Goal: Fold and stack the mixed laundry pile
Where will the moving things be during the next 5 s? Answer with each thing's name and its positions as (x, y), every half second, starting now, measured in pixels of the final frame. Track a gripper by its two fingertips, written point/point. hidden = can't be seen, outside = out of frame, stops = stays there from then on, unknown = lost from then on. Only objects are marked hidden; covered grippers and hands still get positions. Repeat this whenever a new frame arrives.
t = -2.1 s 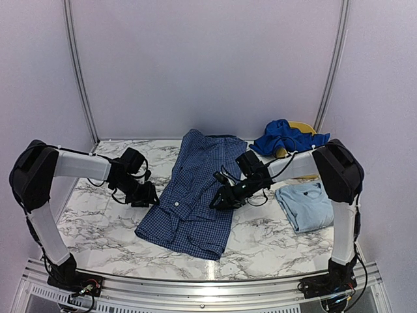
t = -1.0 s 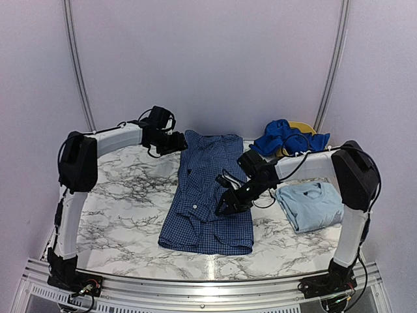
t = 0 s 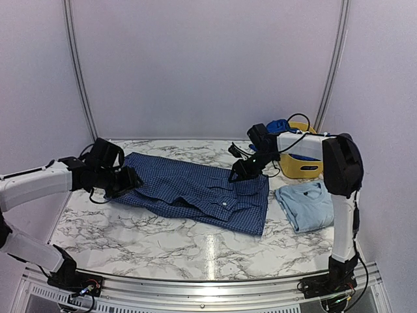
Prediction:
blue checked shirt: (194, 191) (192, 190) (186, 186) (189, 187) (190, 187) (190, 188) (189, 188) stops
robot's left gripper: (130, 190)/(143, 184) (110, 183)/(125, 177) (111, 185)/(122, 181) (111, 195)/(123, 191) (107, 196)/(121, 191) (111, 199)/(121, 195) (114, 195)/(114, 195) (107, 195)/(107, 195) (98, 186)/(111, 182) (136, 191)/(144, 190) (139, 182)/(150, 181)
robot's right gripper: (230, 181)/(238, 180) (238, 226)/(246, 226) (244, 203)/(253, 204) (256, 212)/(268, 215) (259, 213)/(267, 215) (263, 221)/(263, 221) (263, 221)/(263, 221) (268, 222)/(268, 222) (261, 213)/(269, 214) (238, 204)/(244, 204) (239, 210)/(245, 209)

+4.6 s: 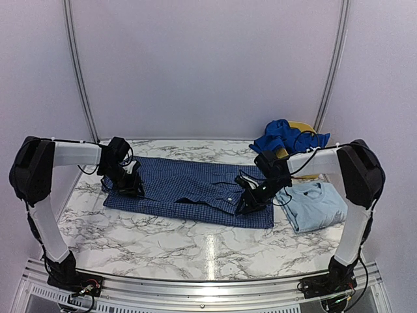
robot's left gripper: (136, 196)/(143, 194) (143, 171)/(154, 170) (167, 173)/(178, 176) (172, 173)/(186, 178) (178, 178)/(183, 180) (180, 173)/(180, 173) (180, 167)/(180, 167) (176, 162)/(180, 164) (144, 164)/(155, 167) (150, 177)/(158, 179) (154, 170)/(154, 170)
robot's right gripper: (237, 212)/(243, 212) (241, 201)/(247, 201) (250, 195)/(257, 193) (253, 203)/(259, 201) (256, 203)/(257, 203) (258, 199)/(258, 199) (263, 193)/(263, 193) stops

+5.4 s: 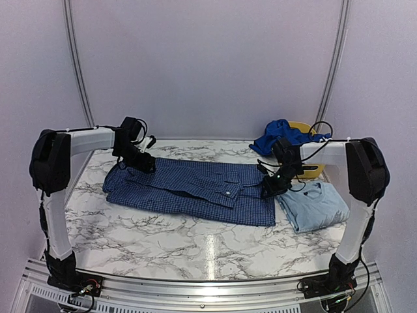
blue checked shirt: (190, 190) (191, 190) (192, 191) (191, 196) (191, 201) (193, 198) (194, 196) (194, 196) (194, 196) (194, 197) (194, 200)
robot's left gripper: (141, 166)/(154, 171) (136, 187)/(158, 188) (132, 176)/(152, 175) (142, 159)/(163, 158) (153, 196)/(175, 196) (162, 179)/(183, 182) (119, 145)/(142, 137) (118, 231)/(133, 222) (138, 247)/(150, 240) (154, 248)/(155, 248) (157, 247)/(157, 247)
robot's right gripper: (262, 197)/(269, 195) (248, 187)/(253, 186) (221, 220)/(225, 218) (226, 177)/(230, 177) (227, 215)/(230, 214) (215, 219)/(220, 218) (237, 156)/(254, 154) (246, 235)/(258, 237) (238, 238)/(246, 241) (235, 244)/(236, 244) (231, 243)/(231, 243)

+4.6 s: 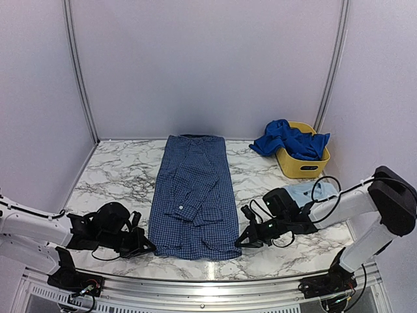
blue checked shirt: (194, 198) (194, 201) (195, 186) (196, 178) (199, 173) (198, 174) (198, 184) (196, 183) stops
robot's left gripper: (155, 249)/(155, 249) (158, 242)/(158, 242) (164, 192)/(164, 192) (169, 170)/(169, 170) (168, 163)/(168, 163) (167, 172)/(167, 172) (164, 188)/(164, 188) (163, 183)/(165, 181) (145, 164)/(162, 153) (178, 181)/(192, 171) (177, 189)/(189, 179)
robot's right gripper: (235, 244)/(235, 244) (229, 239)/(229, 239) (228, 188)/(228, 188) (229, 170)/(229, 170) (228, 161)/(228, 161) (225, 167)/(225, 167) (230, 189)/(230, 189) (224, 181)/(227, 183) (230, 148)/(239, 157) (201, 181)/(206, 187) (203, 187)/(207, 193)

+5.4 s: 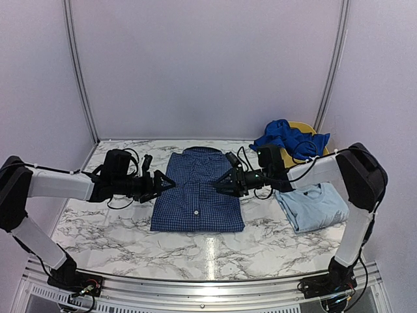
blue checked shirt: (199, 192) (199, 192) (199, 192) (200, 200) (201, 213) (193, 235) (194, 239) (195, 236) (197, 228) stops
robot's left gripper: (162, 194)/(175, 185) (169, 200)/(186, 221) (186, 214)/(190, 237) (191, 224)/(191, 224) (185, 226)/(185, 226) (186, 222)/(186, 222) (186, 230)/(186, 230) (190, 211)/(190, 211) (192, 197)/(194, 203) (158, 153)/(176, 164) (148, 199)/(163, 197)
robot's right gripper: (213, 186)/(217, 191) (189, 187)/(192, 189) (189, 197)/(192, 198) (190, 196)/(194, 198) (196, 216)/(198, 216) (189, 255)/(192, 254) (194, 193)/(199, 192) (198, 212)/(202, 212) (200, 207)/(206, 206) (236, 167)/(246, 169) (236, 203)/(246, 204)

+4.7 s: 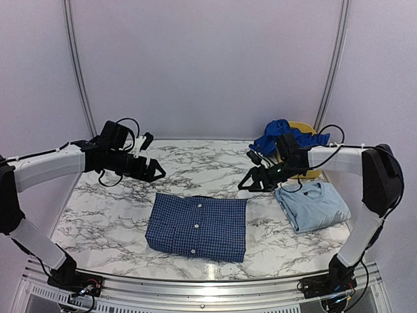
blue checked shirt: (197, 227) (197, 227) (200, 220) (203, 212) stops
robot's left gripper: (148, 172)/(166, 175) (157, 200)/(166, 197) (165, 194)/(165, 194) (162, 189)/(171, 186) (146, 202)/(160, 195) (161, 216)/(168, 211) (162, 228)/(162, 228) (144, 197)/(158, 193) (169, 200)/(184, 196) (178, 225)/(190, 214) (180, 188)/(193, 177)
robot's right gripper: (239, 187)/(249, 190) (236, 205)/(242, 206) (242, 200)/(242, 200) (238, 192)/(241, 192) (236, 171)/(246, 172) (219, 213)/(227, 215) (217, 212)/(225, 214) (216, 200)/(227, 202) (209, 196)/(217, 203) (220, 221)/(226, 232) (215, 172)/(219, 182)

